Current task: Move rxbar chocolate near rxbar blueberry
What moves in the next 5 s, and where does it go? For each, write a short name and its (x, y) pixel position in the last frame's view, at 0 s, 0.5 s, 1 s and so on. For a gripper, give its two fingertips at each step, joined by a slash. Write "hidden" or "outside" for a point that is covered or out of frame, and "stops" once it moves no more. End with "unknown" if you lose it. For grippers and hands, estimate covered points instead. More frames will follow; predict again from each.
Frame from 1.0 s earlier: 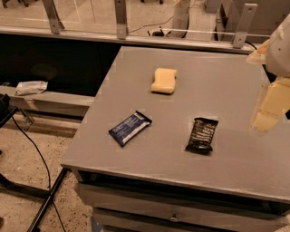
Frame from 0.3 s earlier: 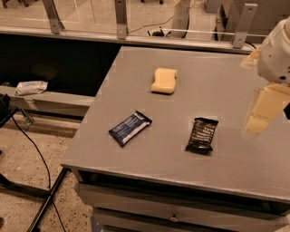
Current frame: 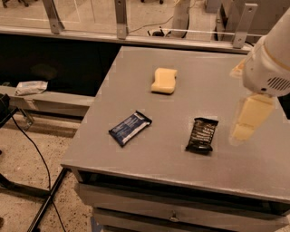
black chocolate RXBAR: (202, 135) (202, 135) (202, 135) (202, 137) (202, 138) (202, 138) (205, 136) (205, 130) (200, 114) (178, 115) (156, 118)
robot gripper: (235, 143)/(231, 75) (222, 153)/(220, 91) (214, 160)/(216, 104) (206, 158)/(208, 110) (198, 157)/(200, 116) (194, 154)/(196, 120) (196, 150)/(197, 119) (197, 142)/(197, 113) (193, 126)/(192, 97) (170, 128)/(169, 98) (150, 130)/(148, 101)

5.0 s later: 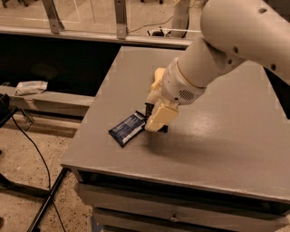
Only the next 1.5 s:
black chocolate RXBAR: (156, 118) (153, 120) (153, 124) (153, 124)
robot gripper: (150, 130)/(148, 101) (147, 133)/(146, 98) (150, 142)/(150, 87) (172, 135)/(174, 80)

